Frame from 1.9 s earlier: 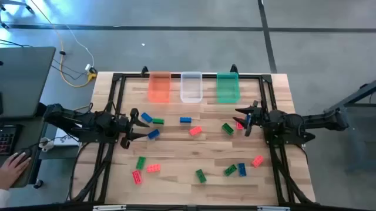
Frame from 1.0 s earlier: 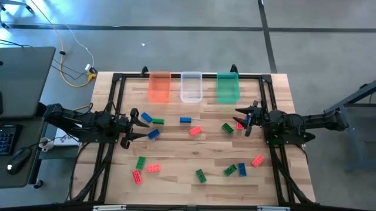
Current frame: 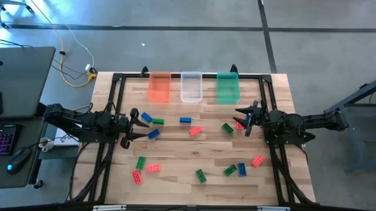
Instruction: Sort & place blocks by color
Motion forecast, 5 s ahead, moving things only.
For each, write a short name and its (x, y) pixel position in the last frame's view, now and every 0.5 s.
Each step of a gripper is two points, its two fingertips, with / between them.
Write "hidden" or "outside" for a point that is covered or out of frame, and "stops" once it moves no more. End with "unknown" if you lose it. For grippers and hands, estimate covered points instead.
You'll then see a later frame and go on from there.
robot's left gripper: (150, 128)/(147, 135) (150, 128)/(147, 135) (150, 128)/(147, 135) (150, 128)/(147, 135) (150, 128)/(147, 135) (150, 128)/(147, 135) (150, 128)/(147, 135) (150, 128)/(147, 135) (150, 127)/(148, 134) (150, 124)/(149, 131) (150, 120)/(149, 128)
robot's right gripper: (233, 117)/(235, 110) (233, 117)/(235, 110) (233, 117)/(235, 110) (233, 117)/(235, 110) (233, 117)/(235, 110) (233, 117)/(235, 110) (233, 117)/(235, 110) (233, 117)/(235, 110) (235, 113)/(236, 107) (240, 107)/(243, 100) (233, 114)/(237, 107)

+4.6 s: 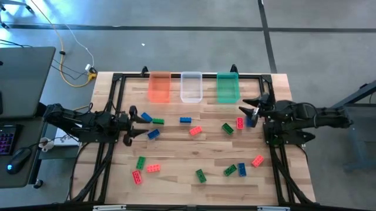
robot's left gripper: (150, 123)/(149, 130) (150, 120)/(149, 128) (150, 120)/(149, 127) (150, 120)/(149, 127) (150, 118)/(150, 125) stops
robot's right gripper: (238, 107)/(242, 101) (232, 117)/(236, 111) (230, 121)/(235, 117) (226, 126)/(231, 122) (225, 128)/(230, 124) (224, 129)/(230, 124) (225, 131)/(229, 127) (221, 128)/(224, 126) (210, 100)/(213, 97) (224, 75)/(228, 73) (228, 88)/(231, 87)

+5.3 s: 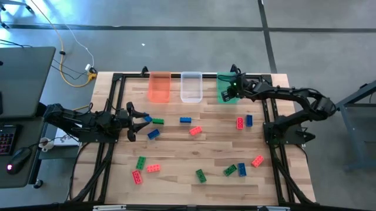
robot's left gripper: (149, 115)/(150, 123) (149, 115)/(150, 122) (148, 112)/(149, 119) (146, 106)/(149, 113) (149, 114)/(152, 122) (152, 124)/(156, 131) (151, 126)/(155, 133) (150, 129)/(154, 136) (151, 132)/(155, 138) (152, 132)/(154, 136) (160, 122)/(161, 126)
robot's right gripper: (228, 91)/(231, 90) (227, 92)/(231, 91) (226, 92)/(232, 90) (223, 86)/(229, 83) (223, 85)/(229, 82) (223, 85)/(229, 82) (223, 85)/(229, 82) (223, 85)/(229, 82) (223, 85)/(229, 82) (220, 87)/(226, 83) (213, 95)/(217, 91)

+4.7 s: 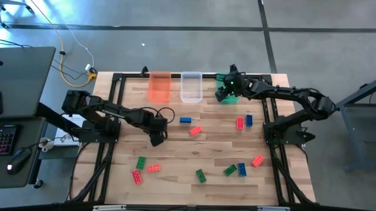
robot's left gripper: (155, 130)/(157, 133) (161, 113)/(163, 116) (161, 93)/(163, 96) (158, 84)/(160, 87) (159, 86)/(162, 90) (160, 86)/(163, 90) (162, 83)/(166, 87) (169, 63)/(174, 68) (165, 66)/(170, 72) (173, 88)/(176, 94) (176, 105)/(178, 112)
robot's right gripper: (218, 89)/(223, 86) (209, 99)/(213, 94) (205, 106)/(208, 101) (204, 109)/(207, 104) (204, 109)/(207, 104) (205, 106)/(208, 101) (207, 103)/(210, 97) (205, 99)/(206, 93) (202, 106)/(202, 99) (202, 126)/(200, 118) (199, 132)/(196, 125)

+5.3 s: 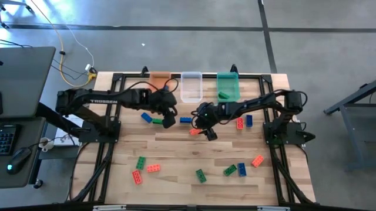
red block: (196, 131) (196, 131) (196, 131) (196, 132) (193, 117) (191, 90) (192, 83) (193, 87) (191, 93) stops
robot's left gripper: (174, 107)/(177, 114) (168, 107)/(171, 114) (165, 107)/(168, 114) (163, 102)/(167, 109) (160, 93)/(164, 99) (160, 92)/(164, 98) (160, 92)/(164, 98) (160, 92)/(164, 98) (158, 99)/(163, 106) (151, 115)/(157, 121) (144, 130)/(150, 135)
robot's right gripper: (198, 134)/(196, 127) (197, 134)/(194, 127) (197, 135)/(194, 128) (198, 134)/(197, 130) (195, 124)/(194, 120) (190, 89)/(192, 86) (191, 85)/(193, 82) (192, 91)/(194, 88) (190, 92)/(195, 86) (191, 88)/(195, 81) (193, 87)/(197, 80)

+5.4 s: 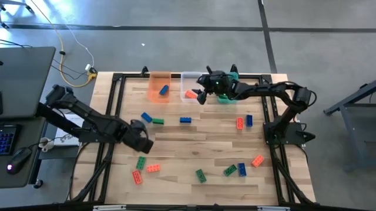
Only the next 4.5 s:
green block: (141, 163) hidden hidden hidden hidden hidden hidden (159, 140) (172, 135) (176, 134)
robot's left gripper: (140, 141)/(147, 145) (134, 153)/(142, 157) (133, 160)/(142, 164) (134, 163)/(143, 166) (136, 164)/(144, 167) (138, 163)/(142, 165) (142, 152)/(145, 155) (156, 139)/(159, 142) (170, 131)/(171, 135) (176, 137)/(176, 141)
robot's right gripper: (192, 90)/(196, 83) (191, 91)/(195, 84) (191, 91)/(195, 83) (191, 90)/(195, 83) (190, 90)/(194, 83) (190, 90)/(194, 83) (188, 97)/(190, 90) (186, 117)/(186, 109) (185, 125)/(185, 117) (187, 133)/(184, 122)

